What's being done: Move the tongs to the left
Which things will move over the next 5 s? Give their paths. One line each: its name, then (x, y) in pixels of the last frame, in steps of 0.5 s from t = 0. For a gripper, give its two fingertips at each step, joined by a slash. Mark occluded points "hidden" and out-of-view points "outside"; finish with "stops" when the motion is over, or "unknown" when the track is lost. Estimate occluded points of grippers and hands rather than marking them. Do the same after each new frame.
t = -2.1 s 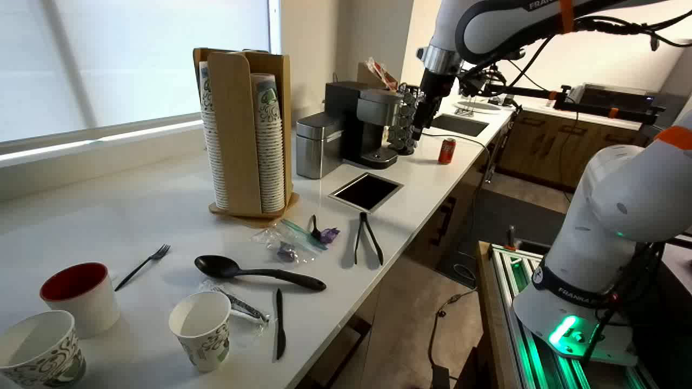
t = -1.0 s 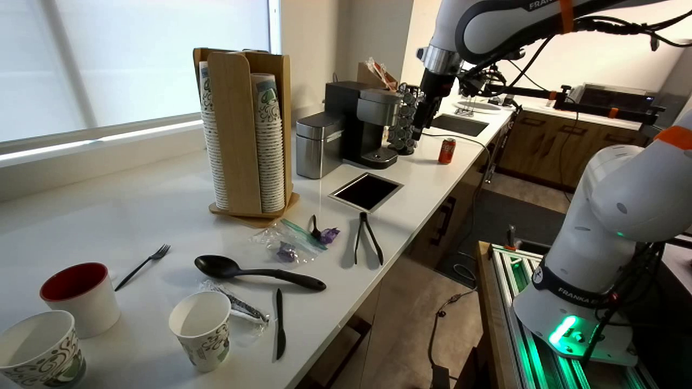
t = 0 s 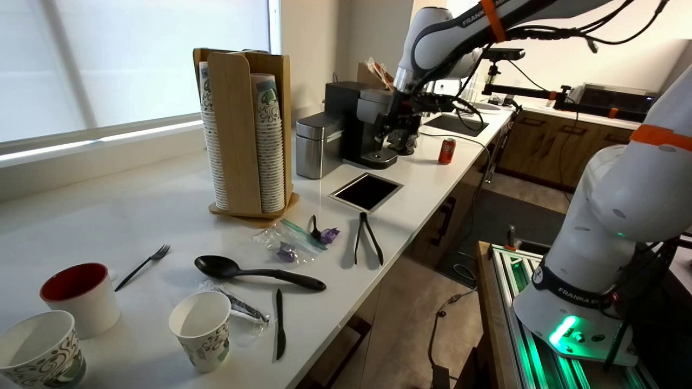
black tongs: (367, 237) (367, 237) (367, 237) (367, 237) (367, 237) (368, 237) (364, 231) (349, 203) (303, 177) (253, 191) (231, 222)
gripper: (399, 150)/(377, 152) (374, 190)/(348, 188) (375, 196)/(348, 194) (383, 215)/(356, 215) (380, 221)/(358, 222) (369, 220)/(360, 221) (366, 216)/(358, 217) (353, 199)/(343, 197) (317, 185)/(308, 181) (278, 188)/(268, 184) (263, 201)/(252, 199)

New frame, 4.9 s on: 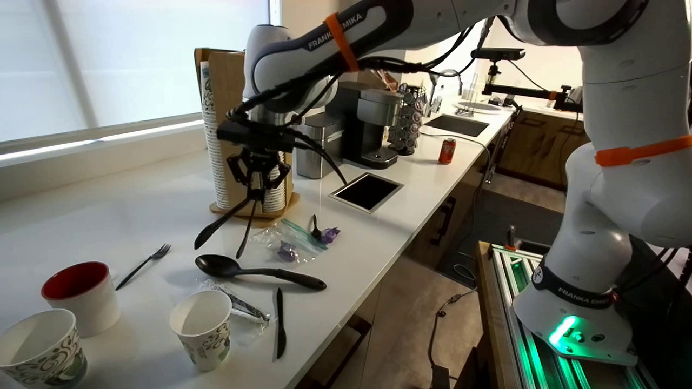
black tongs: (230, 223) (234, 219) (234, 217) (233, 207) (219, 205) (191, 216) (175, 224) (167, 228) (170, 234) (173, 239) (176, 242)
gripper: (263, 201)/(251, 200) (266, 198)/(255, 196) (266, 198)/(254, 196) (268, 187)/(257, 185) (262, 190)/(253, 187) (239, 200)/(230, 196) (223, 204)/(215, 200) (219, 208)/(211, 203) (224, 218)/(216, 213) (226, 224)/(218, 220) (228, 224)/(222, 219)

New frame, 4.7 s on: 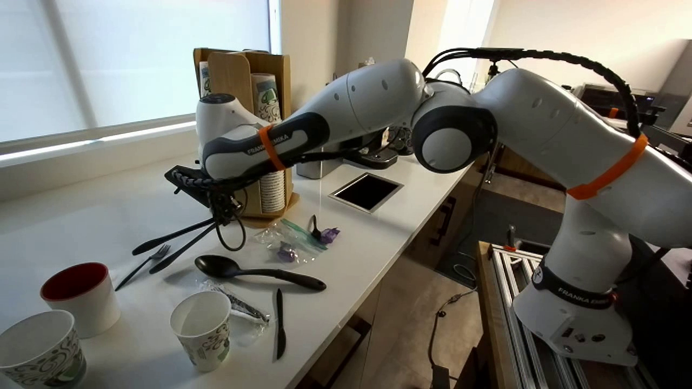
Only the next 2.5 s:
gripper: (227, 223)/(220, 218) (229, 226)/(223, 221) (231, 228)/(215, 215) (213, 220)/(181, 207) (213, 193)/(169, 185) (241, 197)/(197, 194)

